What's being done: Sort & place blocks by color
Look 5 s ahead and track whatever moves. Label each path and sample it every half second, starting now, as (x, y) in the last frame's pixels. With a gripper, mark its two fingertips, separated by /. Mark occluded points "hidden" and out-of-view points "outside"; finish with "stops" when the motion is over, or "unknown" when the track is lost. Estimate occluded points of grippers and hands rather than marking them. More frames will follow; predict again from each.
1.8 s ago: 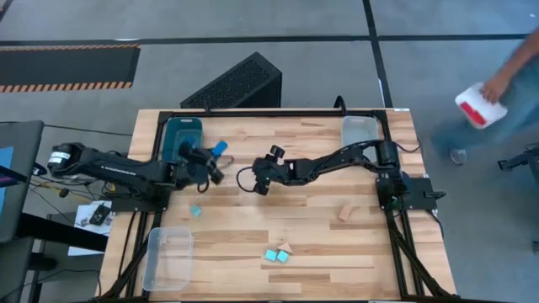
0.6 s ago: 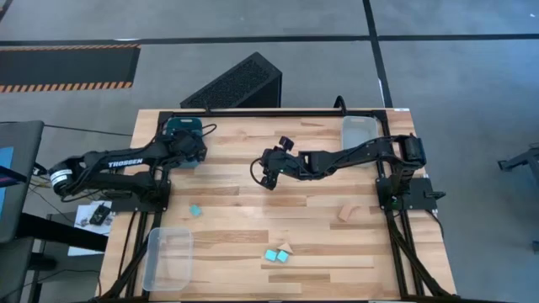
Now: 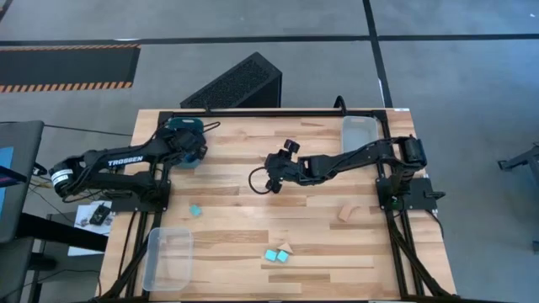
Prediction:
robot's left gripper: (183, 134)/(192, 139) (190, 123)/(200, 128) (233, 131)/(238, 140) (251, 132)/(256, 141) (249, 123)/(254, 131) (251, 145)/(254, 154) (251, 160)/(252, 170) (240, 196)/(237, 208) (240, 193)/(238, 205) (240, 175)/(241, 187) (240, 170)/(242, 182)
robot's right gripper: (267, 164)/(272, 155) (292, 157)/(298, 150) (292, 167)/(298, 160) (296, 167)/(302, 159) (294, 155)/(297, 148) (283, 168)/(286, 159) (281, 178)/(286, 169) (287, 224)/(287, 214) (275, 198)/(278, 185) (265, 162)/(272, 153) (263, 158)/(271, 150)

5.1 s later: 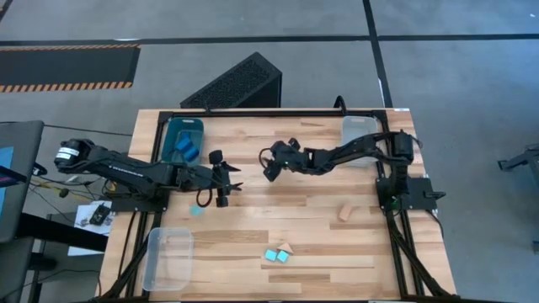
wooden arch block: (266, 159) (266, 159) hidden hidden hidden hidden (260, 160) hidden hidden hidden (248, 195)
robot's left gripper: (241, 171)/(243, 182) (241, 155)/(246, 166) (236, 159)/(241, 169) (235, 159)/(240, 169) (231, 160)/(236, 170) (233, 159)/(238, 168) (235, 158)/(240, 167) (234, 158)/(238, 168) (229, 162)/(233, 172) (238, 178)/(238, 190) (245, 190)/(244, 201)
robot's right gripper: (263, 159)/(270, 151) (263, 163)/(270, 156) (265, 159)/(269, 155) (265, 159)/(266, 158) (257, 161)/(261, 156) (259, 171)/(266, 160) (259, 166)/(266, 155) (260, 165)/(265, 159) (257, 165)/(258, 163) (251, 186)/(251, 184) (249, 196)/(249, 193)

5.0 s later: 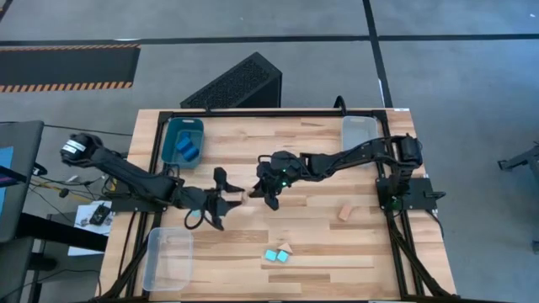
wooden arch block: (248, 195) (247, 198) (244, 194) (223, 204) (197, 229) hidden hidden hidden hidden hidden hidden
robot's left gripper: (245, 190)/(244, 201) (253, 191)/(252, 199) (251, 189)/(251, 195) (233, 181)/(235, 188) (189, 243)/(186, 250) (174, 252)/(174, 262) (172, 251)/(174, 263) (180, 248)/(182, 259) (200, 240)/(202, 252) (209, 235)/(211, 246) (212, 230)/(215, 241)
robot's right gripper: (249, 196)/(249, 193) (250, 196)/(250, 194) (248, 193)/(248, 188) (256, 170)/(261, 161) (268, 196)/(272, 186) (287, 223)/(291, 215) (297, 225)/(300, 218) (285, 232)/(286, 224) (329, 223)/(331, 217) (361, 217)/(355, 204) (351, 218)/(341, 208)

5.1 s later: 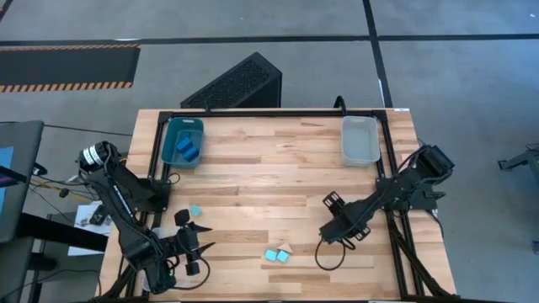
wooden rectangular block: hidden hidden hidden (259, 230) (260, 229) (258, 224) (258, 221) (249, 226) (236, 233) hidden hidden
robot's left gripper: (212, 230)/(215, 241) (214, 228)/(217, 239) (233, 230)/(235, 242) (237, 229)/(239, 240) (257, 221)/(257, 241) (257, 218)/(258, 237) (261, 216)/(262, 230) (260, 222)/(261, 229) (213, 242)/(212, 249) (175, 254)/(175, 263) (167, 244)/(169, 256)
robot's right gripper: (349, 218)/(339, 208) (336, 222)/(333, 216) (268, 242)/(266, 233) (255, 235)/(254, 226) (257, 238)/(256, 228) (255, 230)/(255, 220) (255, 229)/(255, 219) (256, 233)/(255, 219) (272, 237)/(272, 222) (274, 234)/(275, 224) (285, 246)/(286, 236)

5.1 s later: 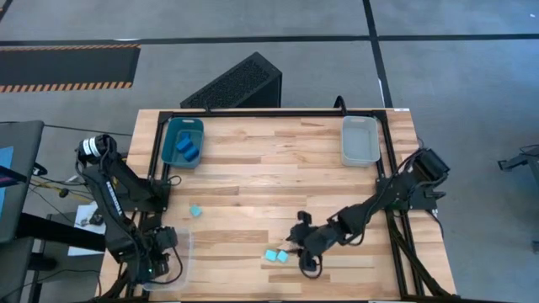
wooden triangular block: (285, 247) (284, 248) (284, 248) (268, 239) (258, 234) (251, 233) (251, 233) (227, 240) (207, 246) (191, 253) (174, 259)
robot's left gripper: (167, 243)/(170, 255) (172, 245)/(174, 257) (192, 237)/(195, 250) (215, 224)/(219, 237) (239, 225)/(243, 238) (250, 224)/(253, 237) (253, 228)/(254, 234) (238, 230)/(239, 236) (180, 255)/(179, 262) (166, 252)/(166, 262) (166, 242)/(167, 253)
robot's right gripper: (287, 253)/(287, 241) (289, 261)/(288, 245) (281, 252)/(282, 237) (279, 243)/(279, 240) (257, 236)/(258, 234) (254, 234)/(254, 231) (254, 235)/(254, 232) (254, 234)/(255, 225) (241, 234)/(242, 226) (213, 230)/(214, 219) (198, 217)/(197, 203)

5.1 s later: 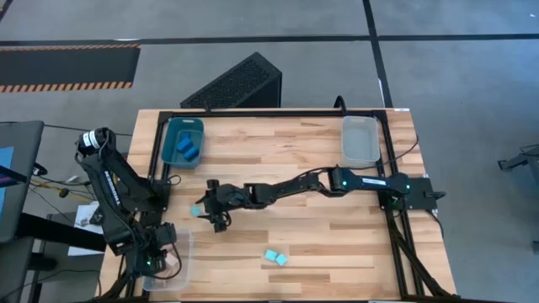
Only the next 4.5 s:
light blue block: (195, 210) (195, 210) (195, 210) (194, 210) (194, 213) (209, 221) (216, 225) stops
robot's left gripper: (166, 242)/(167, 252) (173, 238)/(174, 249) (180, 228)/(180, 238) (182, 224)/(183, 235) (178, 227)/(179, 237) (167, 236)/(169, 246) (168, 241)/(169, 251) (169, 240)/(170, 250) (173, 237)/(174, 248) (176, 235)/(177, 246)
robot's right gripper: (197, 216)/(196, 202) (201, 213)/(198, 200) (199, 214)/(196, 202) (198, 213)/(197, 208) (200, 212)/(200, 211) (217, 221)/(217, 221) (233, 230)/(232, 228) (223, 231)/(222, 218) (218, 233)/(216, 217) (215, 230)/(214, 221)

